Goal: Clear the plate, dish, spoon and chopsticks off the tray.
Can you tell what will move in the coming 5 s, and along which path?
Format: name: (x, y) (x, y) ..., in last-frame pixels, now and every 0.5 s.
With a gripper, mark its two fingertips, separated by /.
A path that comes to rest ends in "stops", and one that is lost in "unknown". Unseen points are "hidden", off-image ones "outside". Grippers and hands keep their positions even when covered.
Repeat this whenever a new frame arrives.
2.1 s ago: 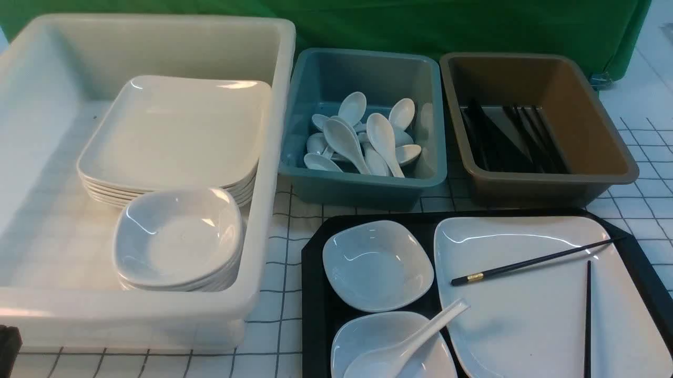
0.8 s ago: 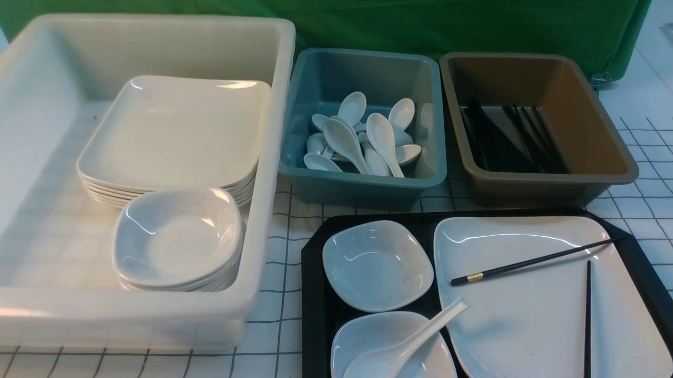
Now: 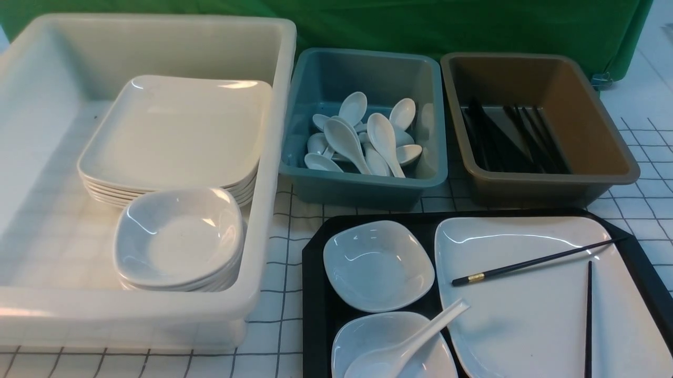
black chopstick with gold band: (589, 328) (589, 328) (589, 328) (589, 328) (592, 330) (605, 290) (597, 187) (537, 84) (545, 140) (528, 136) (528, 136)
robot's left gripper: outside (97, 191)/(97, 191) (279, 291)/(279, 291) (457, 334)/(457, 334) (467, 324)/(467, 324) (477, 304)/(477, 304) (466, 135)/(466, 135) (408, 169)/(408, 169) (400, 166)/(400, 166) (387, 189)/(387, 190) (387, 190)/(387, 190)
robot's right gripper: outside (647, 280)/(648, 280) (620, 334)/(627, 334) (575, 348)/(610, 350) (585, 360)/(592, 360) (616, 351)/(621, 351) (587, 125)/(591, 125) (528, 92)/(533, 93) (536, 139)/(555, 136) (508, 269)/(517, 250) (488, 287)/(495, 253)

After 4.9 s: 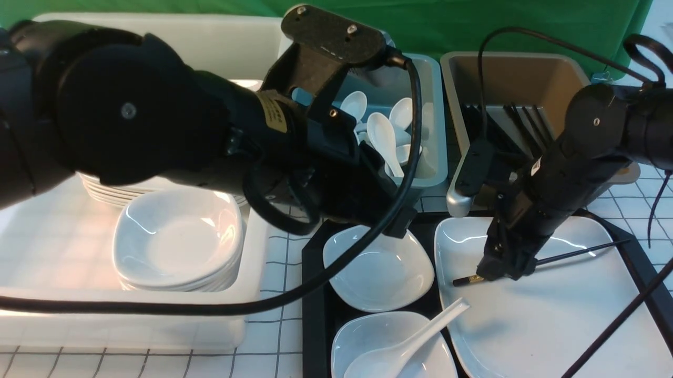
black chopstick with gold band: (531, 262) (529, 273) (569, 234) (563, 75) (544, 124) (542, 136) stops
white soup spoon: (400, 350) (400, 350) (400, 350) (400, 350) (400, 350) (400, 350) (400, 350) (400, 351) (397, 315) (390, 220) (384, 125)
robot's left gripper: (387, 190)/(387, 190) (386, 191)/(386, 191) (399, 158)/(399, 158) (429, 91)/(429, 91) (420, 140)/(420, 140) (406, 239)/(406, 239) (465, 301)/(469, 305) (450, 291)/(478, 327) (456, 308)/(465, 320) (471, 285)/(477, 292) (443, 45)/(451, 49)
robot's right gripper: (485, 276)/(493, 242) (492, 287)/(495, 274) (507, 221)/(508, 217) (517, 31)/(520, 27) (488, 75)/(510, 60) (553, 102)/(556, 101) (639, 288)/(640, 288) (664, 355)/(664, 354) (664, 363)/(664, 363) (661, 339)/(661, 339) (662, 198)/(662, 198)

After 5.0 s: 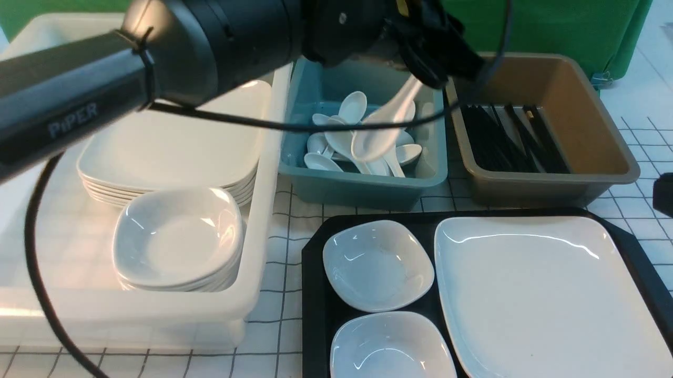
white soup spoon: (384, 125) (362, 139) (351, 147) hidden hidden (352, 147) (352, 147) hidden hidden (352, 147) (352, 147)
small white dish: (392, 356) (392, 356) (392, 356) (392, 356) (392, 356) (391, 356) (389, 353) (389, 293) (387, 150) (222, 197) (155, 219)
robot's left gripper: (443, 45)/(451, 49) (379, 39)/(387, 42) (355, 63)/(392, 72) (401, 256)/(401, 256) (354, 300)/(381, 324) (346, 321)/(376, 352) (348, 341)/(360, 353) (386, 288)/(388, 290) (339, 123)/(342, 124) (96, 171)/(100, 170) (98, 225)/(112, 217)
robot's right gripper: (662, 198)/(662, 198) (599, 115)/(599, 115) (589, 139)/(589, 139) (578, 198)/(578, 197) (598, 275)/(598, 275) (607, 269)/(607, 269) (607, 269)/(607, 269) (608, 268)/(609, 268) (644, 242)/(644, 242) (500, 191)/(500, 191) (370, 193)/(370, 193)

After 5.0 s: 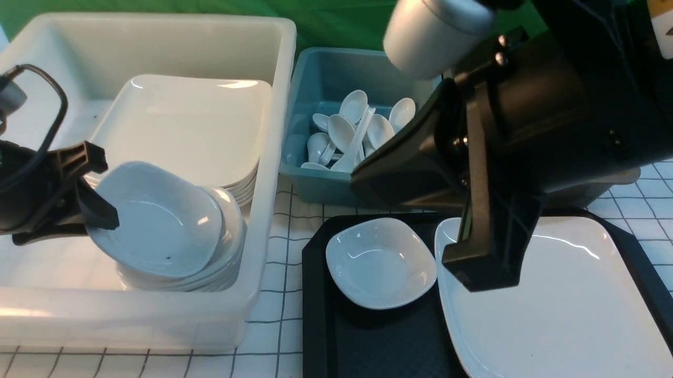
small white dish: (155, 219) (176, 232) stops
small white dish: (381, 262) (381, 262) (381, 262) (381, 262) (381, 261) (366, 242) (357, 121) (163, 171) (168, 224) (173, 228) (173, 228)
robot's left gripper: (98, 225)/(112, 217) (19, 166)/(71, 155) (368, 195)/(369, 196) (377, 288)/(397, 322) (371, 285)/(389, 320) (388, 281)/(391, 287) (411, 164)/(413, 166) (210, 164)/(213, 166) (211, 218)/(214, 220) (192, 210)/(242, 231) (396, 209)/(401, 210)
robot's right gripper: (370, 193)/(370, 193) (512, 161)/(513, 160) (671, 219)/(671, 219) outside (660, 257)/(660, 257) (652, 248)/(652, 247) outside (590, 61)/(590, 61) (460, 134)/(461, 134) (500, 120)/(500, 119) outside

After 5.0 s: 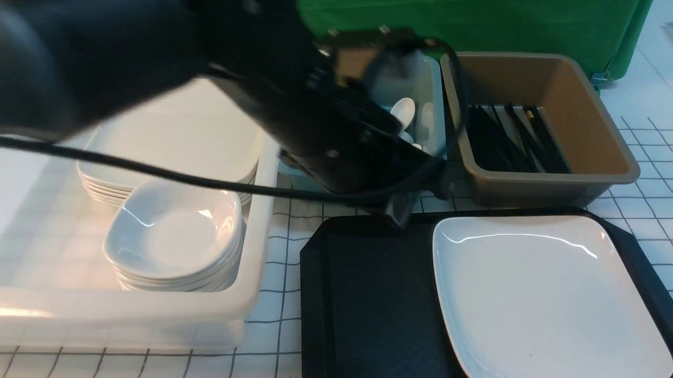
white square plate: (548, 305) (548, 305) (548, 305) (548, 305) (543, 306) (517, 281) (483, 226) (351, 86) (158, 19) (128, 67) (140, 93)
robot's left gripper: (396, 209)/(401, 210) (448, 214)/(472, 223) (434, 226)/(472, 242) (441, 236)/(471, 247) (449, 230)/(459, 234) (462, 166)/(465, 167) (453, 101)/(456, 102) outside outside outside (21, 89)/(23, 87)
robot's right gripper: outside outside outside outside outside outside outside (614, 143)/(614, 143) (508, 66)/(508, 66) (388, 42)/(388, 42) (337, 30)/(337, 30)

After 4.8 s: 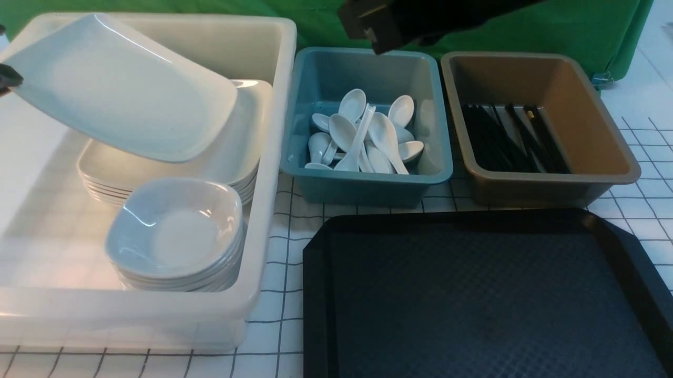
white square plate: (122, 89) (168, 100) (170, 112) (172, 123) stops
robot's left gripper: (3, 78)/(4, 75) (59, 102)/(61, 100) (60, 120)/(73, 108) (54, 147)/(96, 127) (72, 64)/(78, 63) outside (54, 260)/(54, 260) (58, 260)/(59, 260) (58, 260)/(59, 260) outside (12, 345)/(13, 345)
robot's right gripper: (349, 28)/(350, 28) (337, 30)/(337, 30) (339, 36)/(339, 36) (337, 37)/(337, 37) outside outside outside outside outside outside outside

